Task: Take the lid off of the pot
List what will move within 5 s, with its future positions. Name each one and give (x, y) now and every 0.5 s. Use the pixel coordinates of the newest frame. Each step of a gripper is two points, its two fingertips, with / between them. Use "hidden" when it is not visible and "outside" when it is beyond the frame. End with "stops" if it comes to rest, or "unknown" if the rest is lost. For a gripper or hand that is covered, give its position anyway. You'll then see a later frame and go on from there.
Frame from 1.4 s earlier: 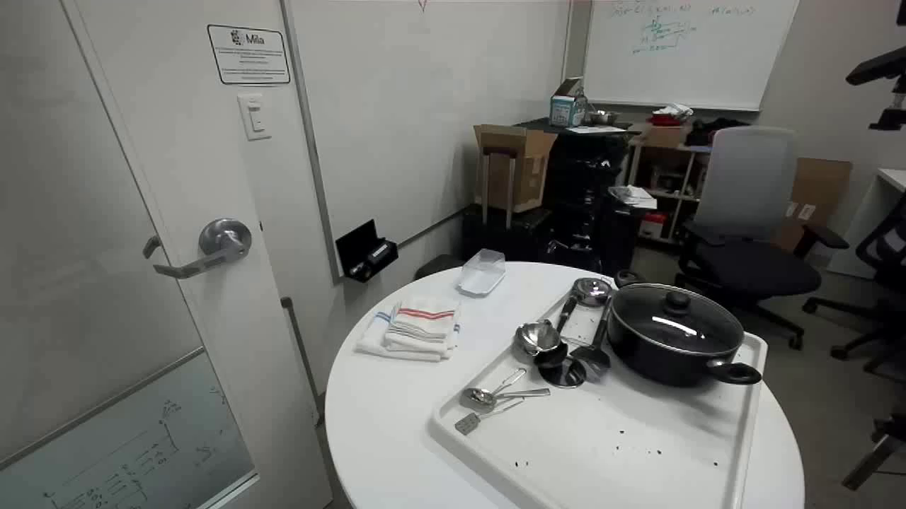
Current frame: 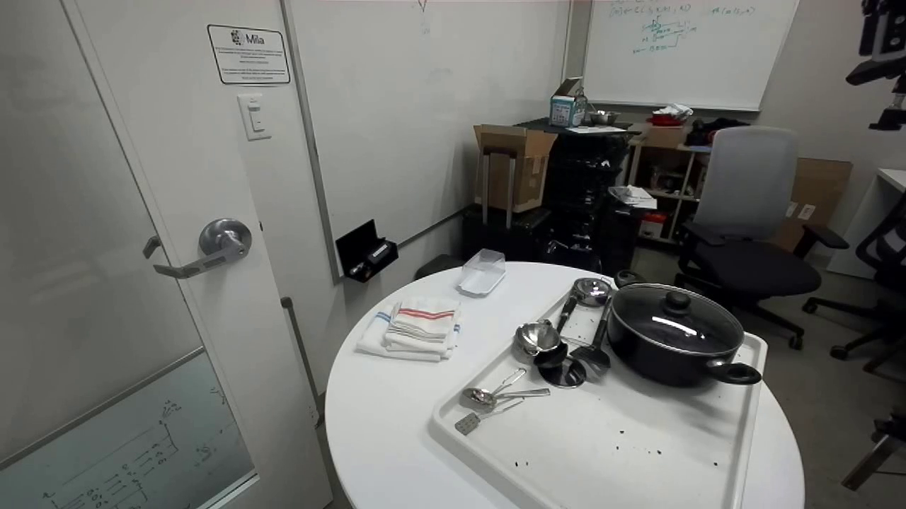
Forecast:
gripper: (873, 51)/(885, 58) (785, 111)/(785, 120) (729, 155)/(724, 167) (693, 186)/(685, 200) (681, 215)/(672, 230) (683, 235)/(673, 251) (689, 258)/(681, 275) (693, 275)/(685, 293) (692, 284)/(685, 303) (691, 289)/(683, 308) (683, 290)/(676, 309)

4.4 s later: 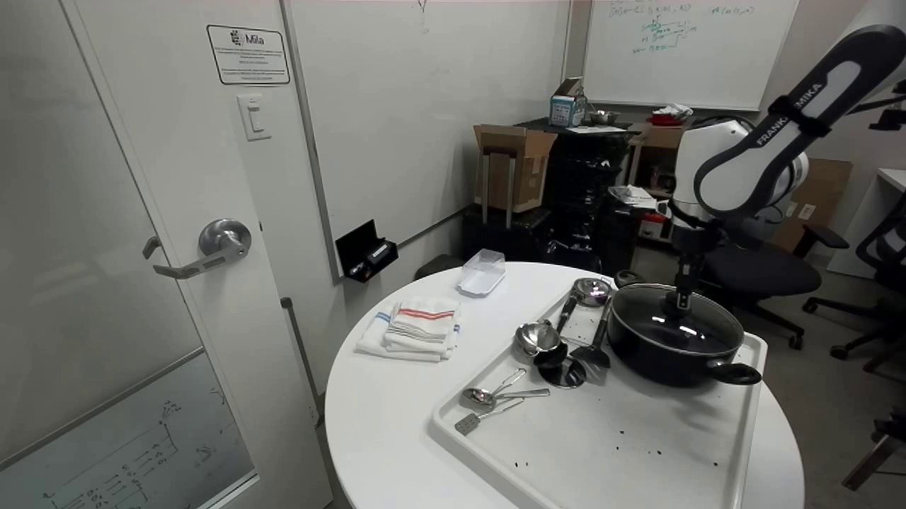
glass pot lid: (677, 318) (677, 318) (676, 318) (676, 318) (673, 319) (670, 321) (666, 323) (665, 354) (665, 388) (664, 420) (654, 437)
gripper: (691, 288)/(684, 308) (685, 290)/(678, 309) (679, 298)/(675, 308) (678, 298)/(674, 308) (674, 293)/(670, 303) (670, 281)/(667, 292) (664, 294)/(664, 307) (660, 323)/(668, 342) (654, 352)/(667, 376) (652, 384)/(668, 411) (643, 405)/(658, 432)

